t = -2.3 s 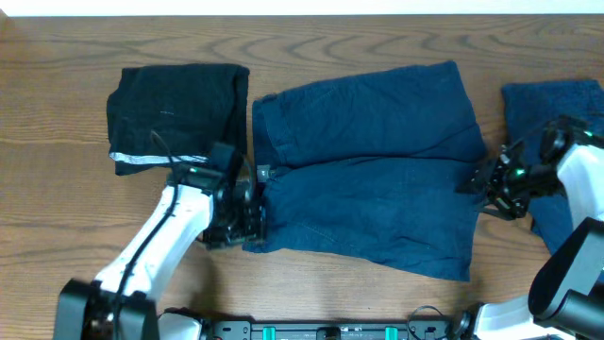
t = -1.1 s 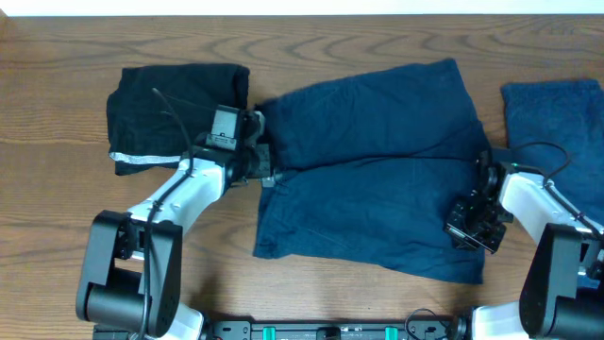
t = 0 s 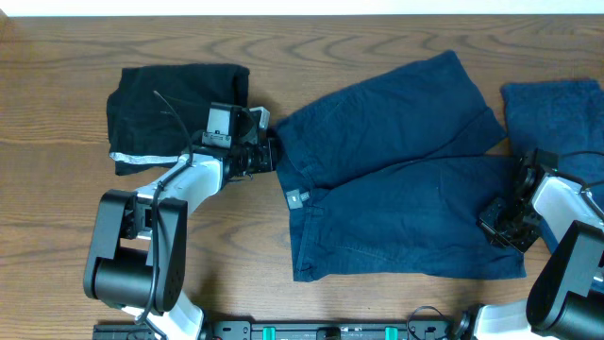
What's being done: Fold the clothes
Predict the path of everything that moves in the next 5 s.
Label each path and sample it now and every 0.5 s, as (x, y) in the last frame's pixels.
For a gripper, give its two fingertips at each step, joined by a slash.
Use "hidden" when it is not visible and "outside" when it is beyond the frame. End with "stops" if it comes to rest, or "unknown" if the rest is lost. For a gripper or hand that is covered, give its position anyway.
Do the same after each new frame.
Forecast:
navy blue shorts: (399, 178) (399, 178) (399, 175) (397, 170) (394, 164) stops
robot's left gripper: (283, 153)/(284, 153) (282, 141)/(283, 141) (274, 126)/(275, 126) (274, 111)/(276, 111) (252, 77)/(254, 76) (262, 97)/(265, 96) (284, 122)/(286, 122) (285, 119)/(287, 120) (272, 116)/(275, 116) (279, 120)/(282, 120) (280, 114)/(283, 114)

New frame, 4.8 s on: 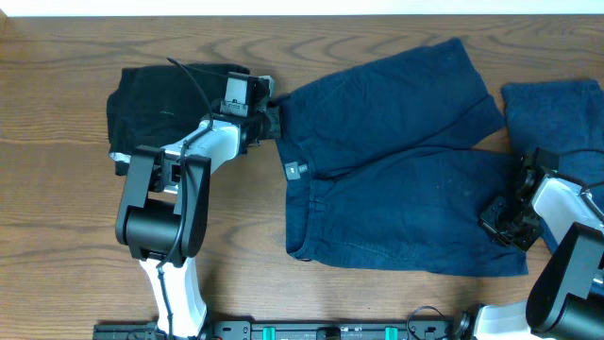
robot's left gripper: (280, 120)/(283, 120) (281, 108)/(284, 108) (281, 89)/(283, 88) (274, 75)/(283, 75) (262, 110)/(269, 109) (289, 157)/(296, 157) (294, 167)/(301, 166) (307, 178)/(314, 177) (295, 173)/(302, 173) (270, 162)/(276, 161) (279, 156)/(285, 155)
robot's right gripper: (494, 240)/(494, 240) (494, 240)/(494, 240) (494, 240)/(494, 240) (493, 239)/(497, 242) (492, 230)/(506, 241) (470, 201)/(486, 214) (471, 188)/(486, 200) (467, 194)/(482, 205) (451, 189)/(468, 198) (444, 187)/(461, 195) (440, 185)/(466, 196)

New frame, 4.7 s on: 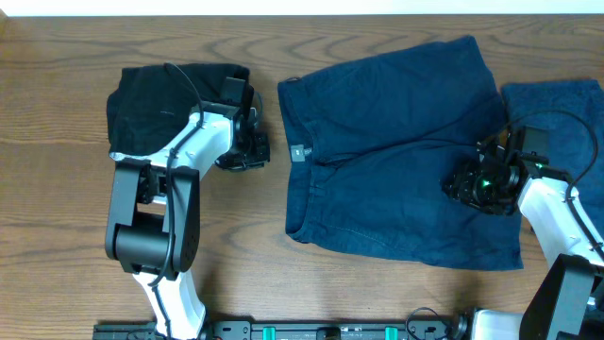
navy blue shorts: (399, 156) (399, 156) (399, 156) (399, 156) (399, 156) (399, 156) (399, 156) (399, 156) (379, 156) (362, 156) (361, 156)
robot's left gripper: (258, 163)/(265, 162) (292, 157)/(298, 157) (298, 165)/(304, 164) (297, 163)/(304, 163) (274, 165)/(281, 165) (266, 150)/(267, 150) (301, 152)/(301, 152) (308, 164)/(308, 164) (288, 159)/(289, 158) (262, 153)/(263, 153) (241, 170)/(268, 165)
robot's right gripper: (444, 187)/(462, 195) (436, 185)/(465, 196) (451, 171)/(478, 179) (448, 175)/(476, 184) (448, 175)/(476, 184) (446, 174)/(484, 186) stops

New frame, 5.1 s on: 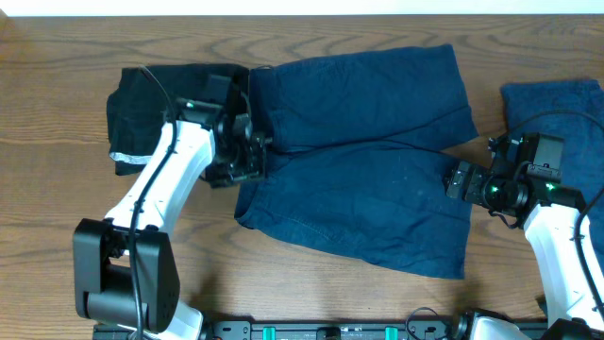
navy blue shorts: (361, 156) (361, 156) (356, 164) (354, 168) (354, 168) (354, 168) (354, 167) (356, 164) (364, 161) stops
robot's left gripper: (242, 180)/(270, 176) (255, 206)/(270, 203) (252, 226)/(276, 221) (252, 220)/(279, 214) (279, 172)/(285, 171) (271, 191)/(275, 190) (272, 183)/(276, 183) (270, 171)/(274, 171) (265, 164)/(275, 164) (279, 169)/(296, 169) (284, 170)/(301, 170)
robot's right gripper: (445, 177)/(485, 191) (444, 178)/(485, 191) (444, 178)/(485, 192) (444, 172)/(471, 181) (450, 174)/(450, 174) (444, 181)/(444, 181) (453, 192)/(453, 192) (456, 172)/(456, 172) (461, 154)/(467, 156) (469, 138)/(491, 146) (479, 138)/(500, 145)

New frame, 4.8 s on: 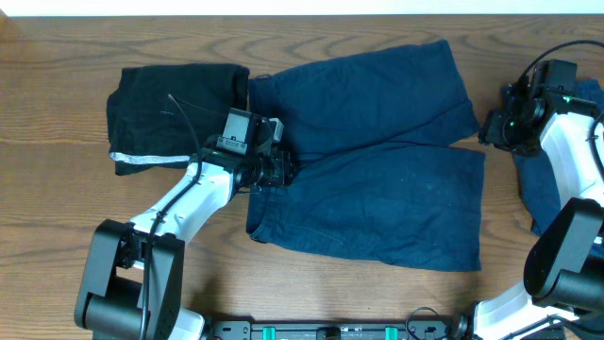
robot's left gripper: (283, 169)/(300, 169) (283, 171)/(300, 171) (283, 171)/(300, 171) (281, 170)/(296, 170) (281, 168)/(287, 168) (280, 172)/(281, 172) (270, 168)/(271, 168) (253, 147)/(258, 146) (296, 150)/(297, 150) (290, 160)/(292, 160) (287, 154)/(290, 154)
robot's right gripper: (481, 134)/(504, 141) (470, 155)/(491, 162) (481, 169)/(481, 169) (482, 166)/(482, 166) (476, 166)/(476, 166) (476, 166)/(476, 166) (476, 166)/(476, 166) (468, 162)/(480, 167) (465, 161)/(485, 169) (465, 163)/(486, 170) (467, 164)/(489, 172)

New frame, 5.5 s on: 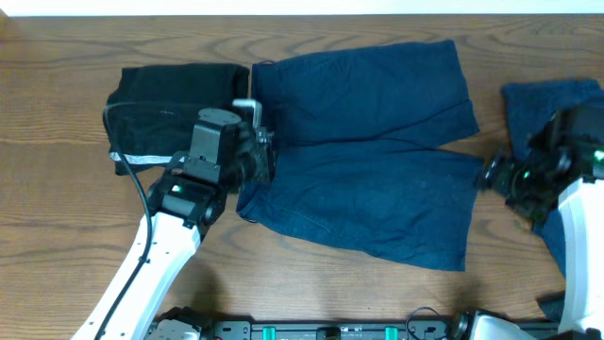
navy blue shorts: (362, 152) (362, 152) (362, 152) (363, 152) (363, 151) (364, 152) (361, 157) (359, 162) (358, 149) (357, 133) (357, 123)
robot's left gripper: (262, 147)/(281, 148) (256, 173)/(278, 174) (255, 178)/(277, 178) (245, 216)/(271, 213) (248, 225)/(276, 216) (258, 222)/(262, 220) (258, 238)/(259, 237) (266, 243)/(267, 242) (260, 187)/(261, 186) (252, 127)/(253, 127) (255, 115)/(256, 115)
robot's right gripper: (475, 184)/(510, 207) (445, 243)/(470, 265) (447, 249)/(458, 262) (450, 252)/(450, 252) (450, 251)/(450, 251) (449, 251)/(449, 251) (456, 247)/(456, 247) (469, 215)/(469, 215) (486, 132)/(486, 132) (462, 99)/(462, 99) (428, 89)/(428, 89)

